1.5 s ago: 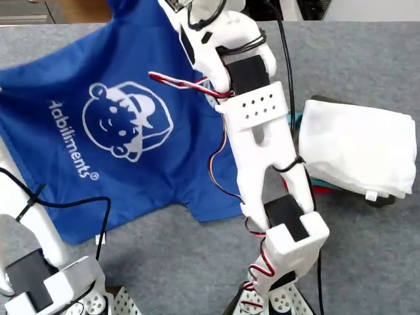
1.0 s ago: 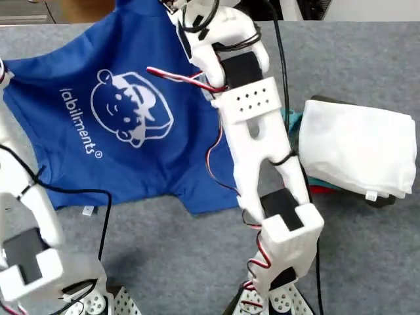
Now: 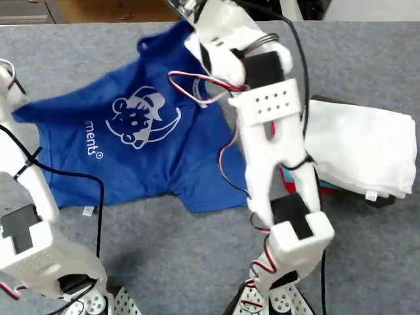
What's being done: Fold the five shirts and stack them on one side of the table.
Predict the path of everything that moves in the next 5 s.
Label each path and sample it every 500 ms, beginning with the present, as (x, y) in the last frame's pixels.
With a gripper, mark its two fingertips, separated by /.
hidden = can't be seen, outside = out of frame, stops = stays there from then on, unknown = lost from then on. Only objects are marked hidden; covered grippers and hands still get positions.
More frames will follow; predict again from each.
blue T-shirt: (144, 135) (148, 145) (151, 156) (152, 157) (154, 158) (156, 160) (156, 160) (155, 160) (151, 159) (145, 157) (145, 157)
left gripper: (22, 113)/(16, 118) (41, 148)/(34, 154) (59, 184)/(52, 189) (58, 185)/(49, 196) (63, 170)/(51, 180) (68, 156)/(54, 164) (67, 143)/(53, 152) (67, 145)/(57, 151) (55, 145)/(46, 149) (37, 137)/(28, 143) (28, 120)/(18, 130)
right gripper: (193, 38)/(200, 33) (211, 87)/(218, 82) (230, 136)/(236, 131) (240, 190)/(251, 181) (236, 162)/(248, 153) (231, 133)/(245, 125) (220, 111)/(232, 104) (211, 115)/(221, 109) (217, 120)/(227, 114) (219, 116)/(229, 110) (216, 107)/(227, 100)

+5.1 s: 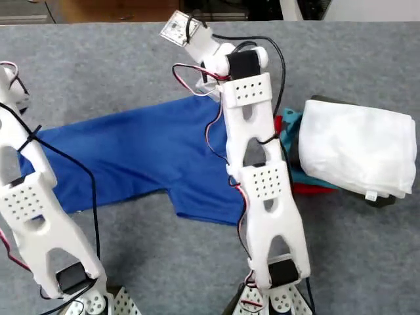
blue T-shirt: (144, 157) (144, 158) (143, 158) (140, 156) (139, 156) (138, 155) stops
left gripper: (26, 117)/(16, 127) (38, 148)/(28, 157) (49, 180)/(40, 186) (40, 169)/(31, 174) (36, 146)/(27, 151) (27, 142)/(19, 149) (16, 143)/(9, 151) (9, 150)/(2, 157) (18, 177)/(10, 184) (26, 205)/(17, 210) (28, 210)/(18, 215)
right gripper: (215, 105)/(226, 98) (218, 118)/(229, 112) (221, 131)/(231, 126) (224, 125)/(233, 120) (222, 111)/(232, 106) (220, 108)/(230, 103) (218, 109)/(228, 103) (215, 118)/(225, 111) (211, 163)/(220, 153) (207, 209)/(215, 195) (203, 212)/(210, 197)

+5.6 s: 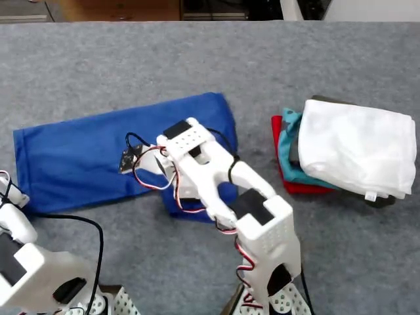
blue T-shirt: (135, 155) (129, 152) (123, 148) (121, 147) (121, 147) (120, 147) stops
left gripper: (28, 210)/(18, 215) (28, 210)/(18, 215) (28, 210)/(18, 215) (28, 210)/(18, 215) (28, 210)/(18, 215) (28, 210)/(18, 215) (28, 210)/(18, 215) (28, 210)/(18, 215) (28, 210)/(18, 215) (20, 197)/(11, 207) (16, 172)/(5, 188)
right gripper: (196, 202)/(199, 194) (186, 175)/(191, 168) (177, 147)/(182, 141) (170, 136)/(176, 130) (170, 138)/(175, 132) (174, 131)/(179, 125) (177, 124)/(182, 117) (181, 123)/(187, 115) (185, 126)/(191, 118) (190, 121)/(199, 112) (211, 112)/(224, 102)

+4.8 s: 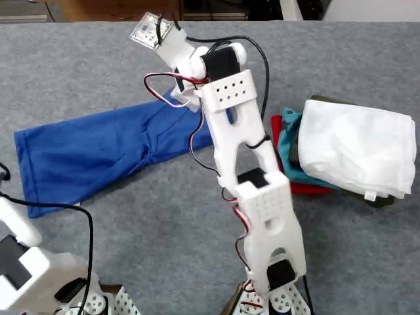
blue T-shirt: (118, 146) (118, 146) (119, 146) (119, 145) (115, 145) (108, 145) (101, 146) (105, 145) (115, 144) (123, 143) (122, 142)
left gripper: (8, 177)/(0, 194) (29, 165)/(13, 179) (28, 165)/(15, 175) (30, 167)/(22, 172) (31, 162)/(25, 166) (38, 150)/(32, 154) (46, 137)/(39, 141) (80, 127)/(72, 131) (133, 119)/(122, 121) (162, 114)/(147, 116) (90, 123)/(77, 130)
right gripper: (193, 112)/(206, 101) (238, 113)/(252, 102) (243, 117)/(261, 105) (245, 117)/(264, 105) (243, 121)/(262, 109) (240, 130)/(257, 120) (236, 139)/(253, 131) (237, 143)/(253, 135) (240, 142)/(257, 135) (240, 142)/(257, 135) (227, 145)/(242, 137)

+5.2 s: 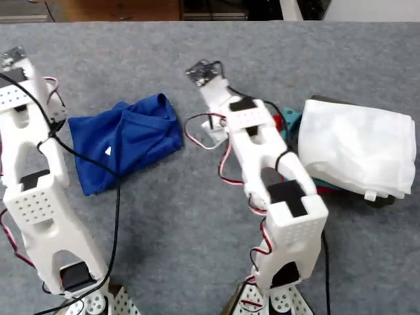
blue T-shirt: (122, 142) (122, 142) (122, 142) (122, 142) (123, 143) (124, 142) (125, 142) (125, 142) (126, 143) (129, 146) (131, 148)
left gripper: (62, 127)/(49, 135) (50, 132)/(38, 139) (39, 136)/(28, 142) (28, 140)/(18, 146) stops
right gripper: (222, 146)/(236, 138) (191, 146)/(203, 138) (160, 147)/(171, 138) (129, 147)/(138, 138) (139, 161)/(147, 152) (165, 140)/(173, 132) (162, 131)/(171, 123) (151, 139)/(160, 131) (153, 157)/(161, 149) (165, 155)/(173, 147) (163, 138)/(171, 131)

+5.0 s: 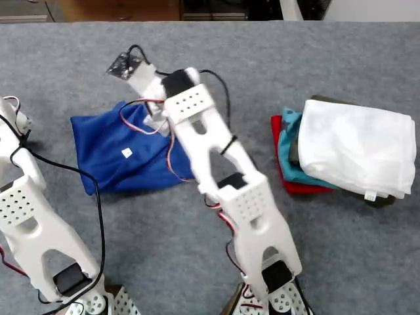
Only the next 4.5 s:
left gripper: (28, 140)/(18, 146) (28, 140)/(19, 146) (28, 140)/(19, 146) (28, 140)/(19, 146) (28, 140)/(19, 146) (28, 140)/(19, 146) (28, 140)/(19, 146) (28, 140)/(19, 146) (48, 125)/(38, 130) (70, 108)/(59, 112)
right gripper: (163, 138)/(171, 131) (161, 142)/(170, 135) (160, 146)/(168, 139) (164, 151)/(173, 144) (176, 155)/(184, 149) (186, 156)/(194, 150) (183, 159)/(191, 152) (189, 166)/(196, 160) (195, 146)/(204, 140) (199, 125)/(209, 119)

